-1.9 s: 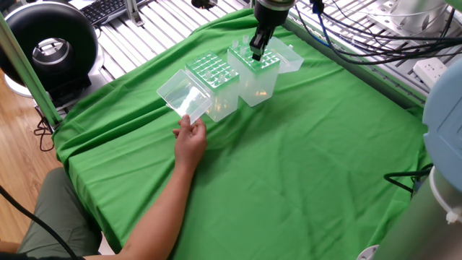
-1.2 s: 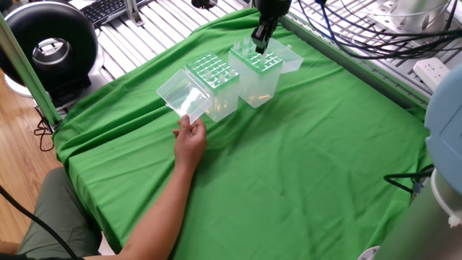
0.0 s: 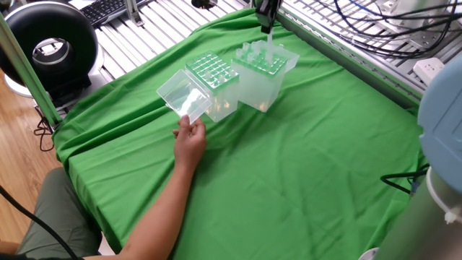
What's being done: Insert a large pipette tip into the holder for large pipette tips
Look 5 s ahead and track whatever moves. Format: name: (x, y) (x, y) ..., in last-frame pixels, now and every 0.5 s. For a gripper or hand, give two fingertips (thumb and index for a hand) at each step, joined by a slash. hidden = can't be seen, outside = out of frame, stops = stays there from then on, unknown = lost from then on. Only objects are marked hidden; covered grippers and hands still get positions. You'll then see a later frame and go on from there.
clear tip box with green rack: (204, 90) (204, 90) (205, 91) (210, 95) (216, 101) (220, 104) (220, 104) (220, 104) (219, 103) stops
large clear pipette tip: (269, 51) (270, 41) (270, 35) (260, 33) (247, 32) (237, 34) (231, 40) (229, 44) (231, 49) (233, 53) (233, 55)
human hand: (186, 116)/(199, 120) (186, 116)/(199, 120) (188, 117)/(199, 121) (198, 124)/(207, 127) (212, 133)/(217, 135) (218, 137)/(222, 139) (214, 133)/(220, 137) (209, 130)/(220, 134) (208, 129)/(219, 133) stops
gripper: (264, 33)/(266, 29) (263, 23)/(266, 19) (263, 15)/(265, 12) (258, 7)/(260, 4) (243, 5)/(245, 2) (227, 13)/(230, 10) (222, 18)/(225, 16) (221, 24)/(224, 21) (224, 29)/(227, 27) (225, 33)/(228, 31) (225, 34)/(228, 32)

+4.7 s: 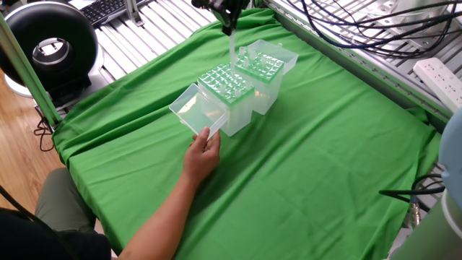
large clear pipette tip: (233, 54) (232, 55) (233, 69) (234, 83) (234, 87) stops
human hand: (206, 128)/(217, 131) (206, 128)/(217, 131) (206, 128)/(217, 130) (205, 127)/(217, 130) (233, 116)/(247, 117) (256, 102)/(273, 99) (272, 69)/(285, 59) (270, 69)/(285, 64) (271, 70)/(289, 72) (281, 76)/(295, 81) (244, 121)/(254, 123)
gripper: (225, 34)/(228, 31) (225, 35)/(228, 32) (223, 39)/(228, 35) (224, 52)/(232, 45) (229, 56)/(236, 49) (241, 49)/(247, 42) (252, 43)/(257, 36) (252, 48)/(258, 41) (254, 54)/(260, 47) (258, 57)/(264, 51) (262, 61)/(267, 55)

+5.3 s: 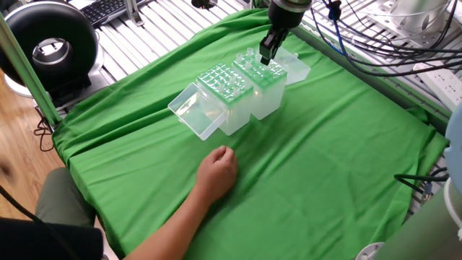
large clear pipette tip: (266, 81) (266, 81) (266, 81) (266, 81) (266, 81) (267, 80) (268, 77) (269, 68) (271, 55) (274, 38) (262, 32)
human hand: (222, 147)/(230, 149) (223, 148)/(230, 149) (222, 147)/(230, 149) (221, 147)/(228, 148) (219, 146)/(226, 147) (229, 135)/(239, 129) (247, 110)/(261, 93) (250, 97)/(266, 79) (250, 97)/(266, 79) (250, 97)/(266, 79) (242, 113)/(259, 101)
gripper: (262, 64)/(268, 58) (261, 67)/(267, 61) (260, 69)/(265, 63) (261, 69)/(265, 65) (262, 68)/(265, 65) (263, 67)/(266, 64) (263, 62)/(266, 59) (263, 54)/(266, 51) (265, 35)/(268, 33) (268, 16)/(270, 13) (257, 4)/(259, 2)

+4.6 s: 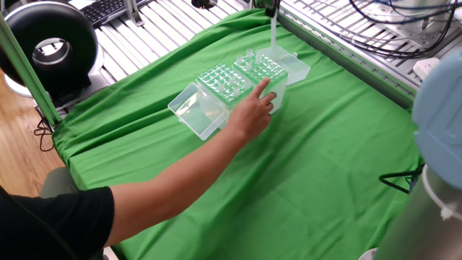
large clear pipette tip: (274, 38) (259, 31) (238, 32) (219, 38) (222, 42) (225, 47) (229, 50) (231, 53) (231, 57) (230, 71) (229, 84)
human hand: (250, 97)/(266, 79) (240, 117)/(257, 107) (221, 128)/(236, 125) (201, 132)/(213, 134) stops
gripper: (268, 17)/(270, 14) (258, 4)/(260, 2) (231, 6)/(234, 4) (213, 14)/(215, 12) (213, 19)/(215, 17) (218, 24)/(220, 22) (222, 29)/(224, 27) (225, 32)/(227, 30) (225, 35)/(227, 33) (223, 43)/(227, 39) (222, 55)/(229, 48)

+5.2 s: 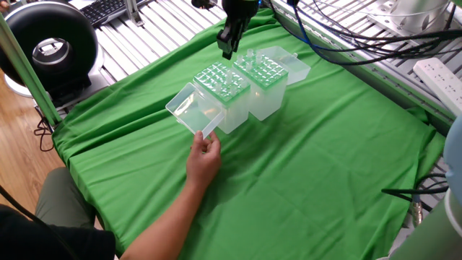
large clear pipette tip: (229, 84) (229, 84) (229, 84) (229, 84) (229, 84) (229, 84) (229, 84) (229, 84) (229, 84) (231, 85) (237, 89)
gripper: (225, 58)/(231, 51) (239, 61)/(244, 54) (249, 68)/(254, 60) (251, 72)/(256, 63) (250, 74)/(255, 66) (249, 75)/(254, 67) (249, 74)/(253, 67) (247, 73)/(252, 65) (244, 72)/(249, 64) stops

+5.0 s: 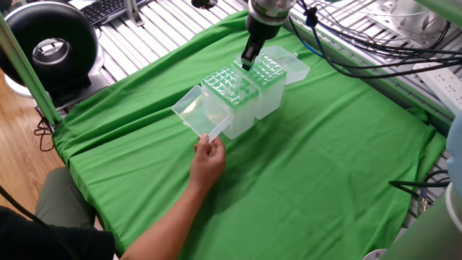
large clear pipette tip: (249, 76) (252, 76) (253, 75) (252, 72) (250, 66) (247, 51) (243, 41) (221, 39) (214, 47) (218, 53) (220, 57)
gripper: (245, 69)/(248, 66) (248, 66)/(249, 64) (249, 62)/(251, 60) (246, 56)/(248, 54) (243, 45)/(245, 42) (241, 30)/(243, 28) (234, 18)/(236, 17) (215, 16)/(217, 15) (206, 24)/(208, 23) (213, 31)/(214, 30) (214, 35)/(215, 34)

